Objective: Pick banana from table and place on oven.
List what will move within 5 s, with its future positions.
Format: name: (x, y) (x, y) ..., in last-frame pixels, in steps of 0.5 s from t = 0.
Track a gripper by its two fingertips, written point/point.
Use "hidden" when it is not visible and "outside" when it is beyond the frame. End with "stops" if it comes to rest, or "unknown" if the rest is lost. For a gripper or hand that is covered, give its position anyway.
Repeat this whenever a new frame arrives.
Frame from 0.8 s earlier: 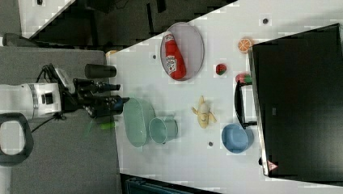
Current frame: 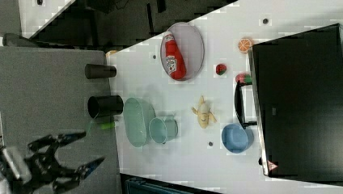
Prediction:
plush peeled banana: (204, 113) (204, 113) (204, 113) (203, 113) (201, 115) (189, 110) (177, 106) (184, 106) (197, 107) (211, 109) (280, 119)
black two-finger robot gripper: (86, 133)/(105, 158) (136, 121)/(151, 141) (178, 111)/(191, 127) (191, 109)/(204, 124) (195, 116)/(207, 128) (183, 114)/(194, 123) (172, 113)/(181, 118) (178, 114)/(187, 120) (190, 116)/(199, 124) (202, 119)/(211, 127) (266, 138)/(278, 145)

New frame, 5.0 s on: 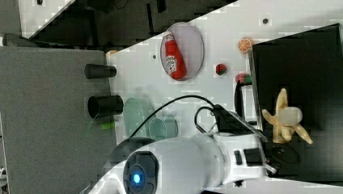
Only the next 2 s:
black two-finger robot gripper: (272, 139)/(284, 146) (277, 127)/(292, 133) (249, 119)/(267, 126) (172, 115)/(189, 128) (94, 111)/(112, 130)

